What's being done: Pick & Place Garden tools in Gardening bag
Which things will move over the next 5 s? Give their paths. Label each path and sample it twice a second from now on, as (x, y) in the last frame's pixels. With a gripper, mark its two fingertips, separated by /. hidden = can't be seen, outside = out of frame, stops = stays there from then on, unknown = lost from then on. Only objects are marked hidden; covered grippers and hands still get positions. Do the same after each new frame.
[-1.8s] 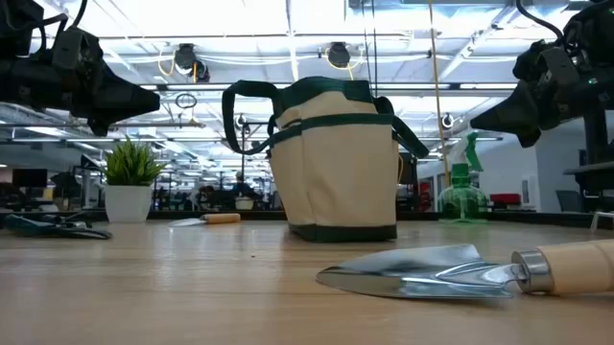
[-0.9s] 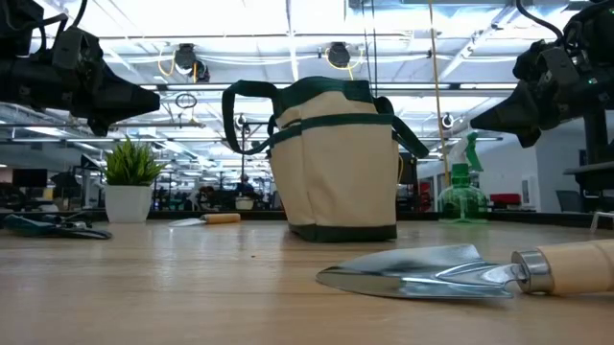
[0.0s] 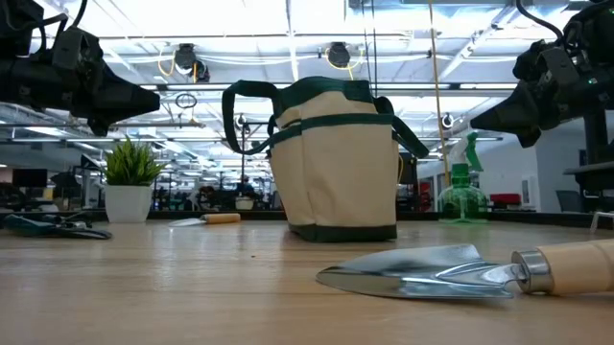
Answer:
robot's right gripper: (473, 142)/(473, 143) (473, 141)/(473, 141) (473, 141)/(473, 141) (472, 138)/(472, 138) (467, 124)/(467, 124) (461, 81)/(461, 82) (435, 61)/(435, 61) (383, 71)/(383, 71) (359, 108)/(359, 107) (350, 155)/(350, 155) (351, 186)/(351, 185)

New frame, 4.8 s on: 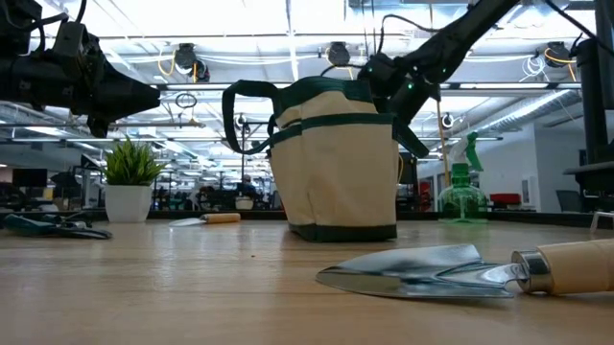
red and black gardening glove: hidden hidden hidden hidden hidden hidden hidden (315, 80) (302, 51) (299, 31) (301, 11)
robot's left gripper: (161, 102)/(160, 94) (161, 102)/(160, 95) (161, 102)/(160, 95) (161, 102)/(160, 95) (161, 103)/(160, 94) (161, 103)/(160, 94) (162, 86)/(161, 76) (159, 64)/(157, 51) (171, 53)/(169, 39) (218, 18)/outside (269, 22)/outside
robot's right gripper: (352, 182)/(352, 182) (347, 185)/(348, 181) (348, 205)/(348, 198) (351, 211)/(351, 205) (356, 232)/(355, 227) (359, 224)/(359, 223) (350, 177)/(350, 177) (335, 115)/(335, 115) (312, 78)/(312, 78) (305, 64)/(305, 64) (299, 24)/(299, 24)

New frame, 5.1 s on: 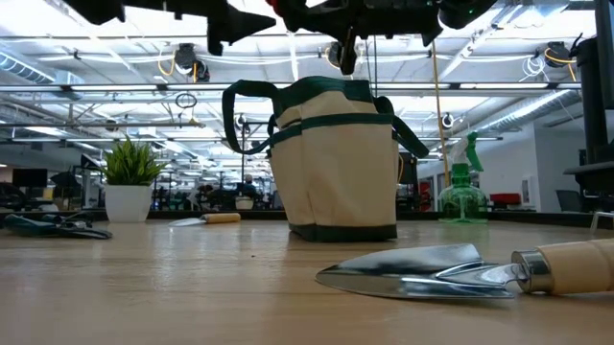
red and black gardening glove: (301, 7) (299, 6) (301, 7) (300, 13) (291, 20) (285, 31) (286, 27) (287, 15) (288, 2) (282, 0) (297, 3)
robot's left gripper: (277, 19)/outside (277, 19)/outside (283, 5)/outside (286, 1)/outside outside (288, 13)/(290, 5) (289, 17)/(292, 8) (291, 3)/outside outside outside (298, 0)/outside
robot's right gripper: (300, 26)/(300, 26) (297, 19)/(297, 19) (293, 26)/(293, 26) (288, 32)/(288, 32) (289, 31)/(289, 42) (310, 18)/(310, 44) (347, 11)/(345, 35) (377, 1)/(373, 23) outside/(393, 8) (430, 7)/(430, 8) outside

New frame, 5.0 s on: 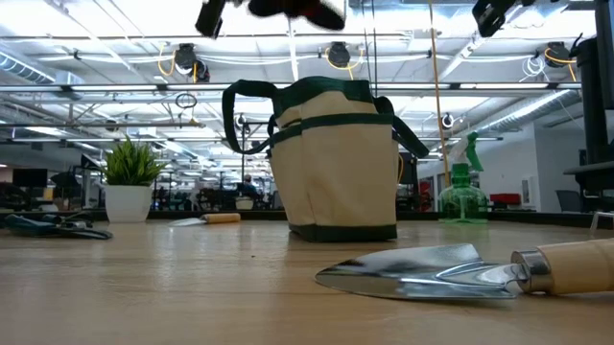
red and black gardening glove: (297, 3) (310, 25) (336, 56) (332, 71) (328, 87) (330, 85) (331, 84) (332, 97) (337, 103) (344, 98) (345, 85)
robot's left gripper: (298, 0)/outside (315, 24)/(321, 13) (332, 69)/(341, 61) (330, 102)/(339, 95) (324, 103)/(333, 97) (329, 89)/(338, 83) (324, 85)/(334, 80) (334, 112)/(344, 107) (339, 110)/(350, 104) (338, 113)/(358, 102) (338, 100)/(358, 88)
robot's right gripper: outside outside outside stops

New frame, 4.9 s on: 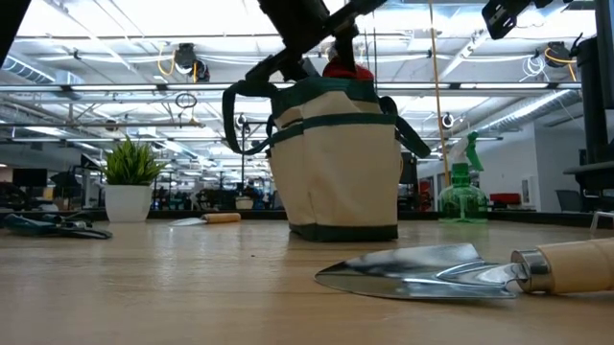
robot's left gripper: (339, 103)/(359, 91) (337, 99)/(356, 88) (333, 98)/(355, 86) (326, 103)/(366, 82) (322, 84)/(360, 58) (316, 66)/(354, 37) (316, 65)/(351, 40) (307, 72)/(338, 52) (278, 54)/(298, 30) (232, 54)/(242, 25) (219, 48)/(227, 17)
robot's right gripper: (474, 1)/(474, 1) (474, 1)/(474, 1) (474, 1)/(474, 1) (474, 1)/(474, 1) (474, 1)/(474, 1) (465, 14)/(464, 14) (452, 39)/(452, 39) (435, 82)/(438, 83) (436, 110)/(449, 111) (441, 144)/(458, 142) (443, 150)/(462, 150)

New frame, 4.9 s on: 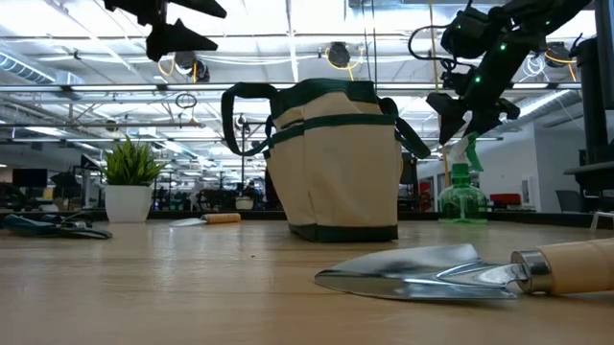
green spray bottle: (462, 186) (462, 186) (462, 186) (462, 186) (462, 186) (461, 186) (460, 186) (452, 182) (431, 161) (397, 95) (367, 30)
robot's left gripper: (219, 47)/(227, 15) (220, 47)/(226, 16) (224, 50)/(227, 19) (201, 91)/(197, 56) (194, 104)/(189, 71) (194, 111)/(189, 77) (193, 102)/(183, 69) (179, 108)/(170, 78) (174, 116)/(164, 88) (174, 117)/(163, 89) (173, 117)/(159, 88)
robot's right gripper: (443, 150)/(463, 150) (444, 158)/(464, 157) (453, 163)/(473, 162) (453, 164)/(468, 164) (457, 164)/(464, 163) (457, 161)/(461, 161) (455, 162)/(459, 162) (453, 161)/(456, 161) (436, 139)/(439, 140) (407, 74)/(409, 76) outside

